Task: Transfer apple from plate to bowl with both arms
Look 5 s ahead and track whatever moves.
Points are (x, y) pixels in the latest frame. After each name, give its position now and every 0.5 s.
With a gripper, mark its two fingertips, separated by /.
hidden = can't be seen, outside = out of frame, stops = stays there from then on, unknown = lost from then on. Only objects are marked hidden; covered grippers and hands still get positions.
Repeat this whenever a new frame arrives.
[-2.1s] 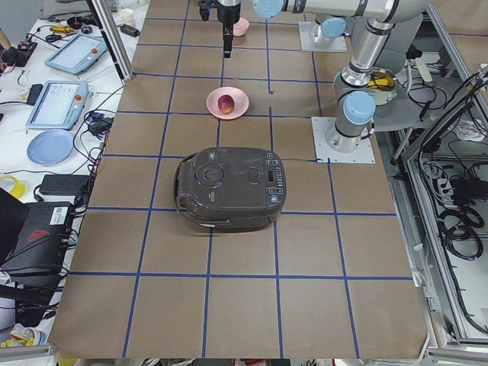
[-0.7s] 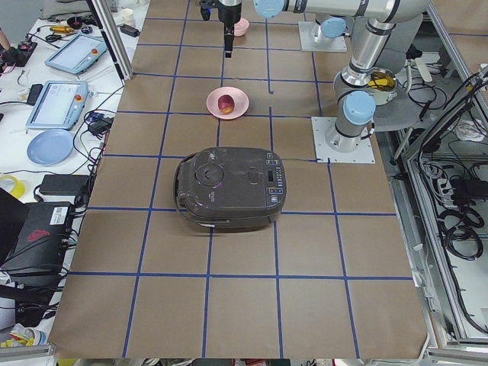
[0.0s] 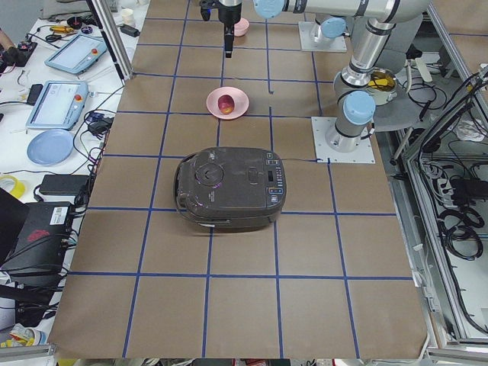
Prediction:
robot's left gripper: (228, 59)/(229, 44) (229, 59)/(229, 44) (229, 59)/(229, 44) (229, 59)/(229, 44) (229, 60)/(228, 45) (225, 63)/(222, 48) (228, 84)/(224, 69) (230, 101)/(225, 86) (230, 110)/(226, 96) stops
robot's right gripper: outside outside outside (236, 1)/outside (234, 2)/outside (236, 2)/outside (234, 18)/(234, 11) (238, 28)/(238, 22) (239, 30)/(239, 26) (239, 27)/(239, 27) (239, 30)/(239, 30)

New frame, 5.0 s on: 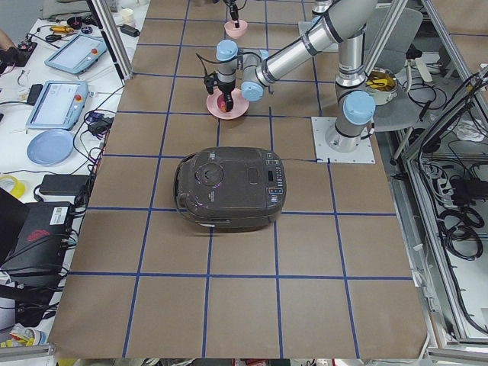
red apple: (225, 103) (223, 102) (223, 97) (228, 77) (233, 57) (237, 49) (238, 50) (240, 51) stops
small pink bowl: (236, 29) (239, 42) (242, 54) stops
robot's left gripper: (229, 112)/(225, 100) (227, 111)/(224, 101) (226, 108)/(223, 97) (224, 89)/(223, 79) (232, 66)/(231, 56) (242, 55)/(240, 45) (243, 52)/(241, 42) (242, 56)/(240, 47) (242, 60)/(239, 51) (239, 54)/(236, 41) (227, 58)/(227, 45)
robot's right gripper: (239, 30)/(239, 29) (241, 45)/(241, 45) (246, 54)/(246, 54) (239, 47)/(240, 43) (225, 13)/(229, 7) outside outside outside outside outside outside

